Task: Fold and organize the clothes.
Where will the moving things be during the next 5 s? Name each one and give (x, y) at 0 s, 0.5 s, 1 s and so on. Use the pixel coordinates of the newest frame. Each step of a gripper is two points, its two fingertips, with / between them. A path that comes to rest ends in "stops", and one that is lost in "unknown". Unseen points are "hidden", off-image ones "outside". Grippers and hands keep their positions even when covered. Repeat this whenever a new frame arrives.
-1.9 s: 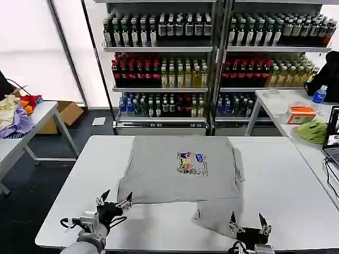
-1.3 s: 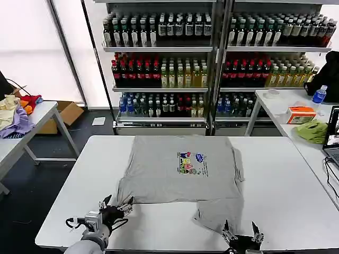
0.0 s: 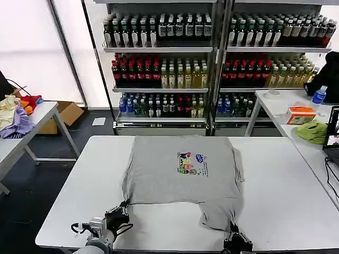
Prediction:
gray printed shirt: (185, 173) (184, 169) (183, 161) (182, 157) stops
robot's left gripper: (130, 202)/(130, 202) (126, 182)/(126, 182) (126, 166)/(127, 166) (129, 157)/(129, 157) (131, 158)/(132, 157) (123, 153)/(139, 153) (118, 154)/(134, 154) (117, 159)/(134, 159) (120, 165)/(137, 166) (118, 169)/(134, 169) (129, 173)/(129, 173)
robot's right gripper: (231, 216)/(231, 216) (233, 188)/(233, 188) (230, 160)/(230, 160) (228, 146)/(228, 146) (226, 143)/(226, 143) (218, 145)/(234, 143) (223, 147)/(241, 147) (229, 155)/(247, 156) (233, 167)/(251, 168) (233, 172)/(245, 173) (238, 179)/(238, 179)

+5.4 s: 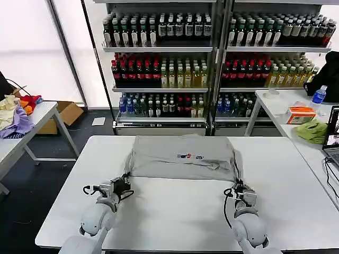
gray printed shirt: (182, 158) (183, 167) (184, 176) (185, 188) (187, 199) (188, 202) stops
robot's left gripper: (130, 175)/(130, 175) (127, 172)/(127, 172) (121, 182)/(122, 182) (121, 210)/(121, 210) (120, 232)/(120, 232) (109, 221)/(130, 223) (108, 203)/(129, 204) (107, 193)/(127, 195) (111, 181)/(129, 183) (117, 168)/(133, 170) (122, 168)/(137, 169)
robot's right gripper: (238, 181)/(238, 181) (241, 176)/(241, 176) (243, 190)/(243, 190) (253, 216)/(253, 216) (248, 229)/(270, 230) (247, 220)/(270, 221) (242, 205)/(263, 206) (234, 188)/(254, 188) (224, 163)/(242, 163) (216, 147)/(233, 147) (212, 145)/(228, 145)

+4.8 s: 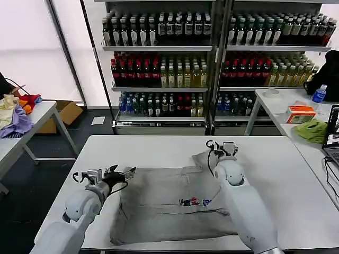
gray printed shirt: (187, 203) (187, 203) (187, 203) (187, 203) (187, 203) (186, 203) (187, 206) (187, 210) (188, 213) (188, 214) (188, 215)
robot's left gripper: (120, 166)/(136, 168) (123, 169)/(138, 170) (129, 172)/(132, 173) (134, 175)/(134, 175) (133, 174)/(133, 174) (133, 168)/(133, 168) (132, 167)/(132, 167) (132, 180)/(132, 180) (133, 194)/(133, 194) (131, 197)/(131, 197) (129, 199)/(129, 199)
robot's right gripper: (214, 143)/(230, 143) (210, 146)/(225, 147) (212, 152)/(220, 152) (216, 156)/(216, 156) (217, 159)/(217, 159) (217, 150)/(217, 150) (222, 149)/(222, 149) (233, 171)/(233, 171) (241, 186)/(241, 186) (247, 196)/(247, 196) (251, 200)/(251, 200)

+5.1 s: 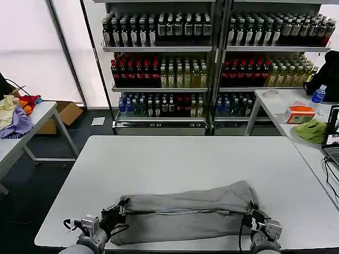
gray printed shirt: (188, 215) (188, 215) (188, 215) (188, 215) (189, 215) (185, 213) (127, 207) (112, 205) (110, 204) (118, 204) (118, 204)
robot's left gripper: (129, 199)/(129, 199) (121, 197)/(139, 200) (117, 195)/(136, 196) (121, 206)/(140, 204) (131, 209)/(131, 209) (128, 209)/(128, 209) (77, 199)/(77, 199) (23, 178)/(23, 178) (90, 186)/(90, 186) (135, 190)/(135, 190) (139, 190)/(157, 192)
robot's right gripper: (251, 201)/(251, 201) (242, 196)/(262, 200) (259, 176)/(282, 182) (260, 172)/(283, 178) (261, 171)/(284, 177) (262, 170)/(284, 177) (256, 169)/(278, 175) (253, 170)/(275, 176) (255, 175)/(278, 182) (256, 180)/(279, 187) (254, 182)/(277, 189)

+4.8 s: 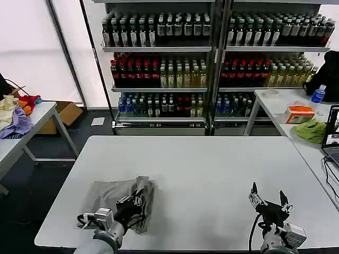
gray printed shirt: (118, 204) (119, 204) (119, 204) (119, 204) (118, 204) (117, 204) (113, 203) (99, 197) (85, 191) (124, 192) (160, 196)
robot's left gripper: (133, 189)/(151, 190) (148, 192)/(165, 193) (117, 178)/(135, 177) (90, 186)/(109, 185) (89, 195)/(107, 194) (99, 200)/(99, 200) (96, 201)/(96, 201) (59, 188)/(59, 188) (60, 171)/(60, 171) (136, 180)/(137, 180) (172, 185)/(191, 187)
robot's right gripper: (255, 182)/(278, 189) (253, 182)/(276, 189) (243, 181)/(265, 186) (237, 179)/(259, 183) (237, 181)/(258, 185) (237, 181)/(258, 185) (238, 180)/(259, 184) (235, 179)/(257, 183) (239, 181)/(261, 185) (243, 186)/(265, 192) (241, 191)/(263, 196)

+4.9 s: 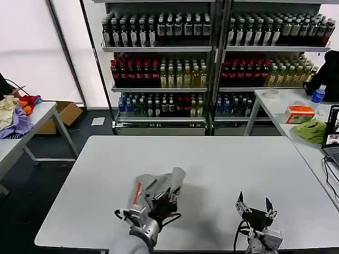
gray printed shirt: (156, 194) (175, 204) (175, 204) (175, 204) (182, 202) (206, 192) (207, 192) (209, 192) (210, 192) stops
robot's left gripper: (166, 186)/(184, 188) (182, 181)/(201, 183) (144, 175)/(162, 177) (120, 174)/(139, 176) (115, 175)/(134, 177) (113, 177)/(132, 178) (115, 181)/(135, 182) (116, 184)/(135, 184) (117, 185)/(136, 185) (116, 184)/(135, 184) (113, 179)/(133, 180)
robot's right gripper: (242, 191)/(264, 196) (232, 194)/(252, 197) (210, 195)/(228, 199) (206, 202)/(206, 202) (211, 199)/(211, 199) (221, 182)/(238, 182) (221, 175)/(240, 171) (202, 192)/(219, 186) (199, 204)/(216, 200) (201, 200)/(219, 197) (230, 166)/(251, 164)

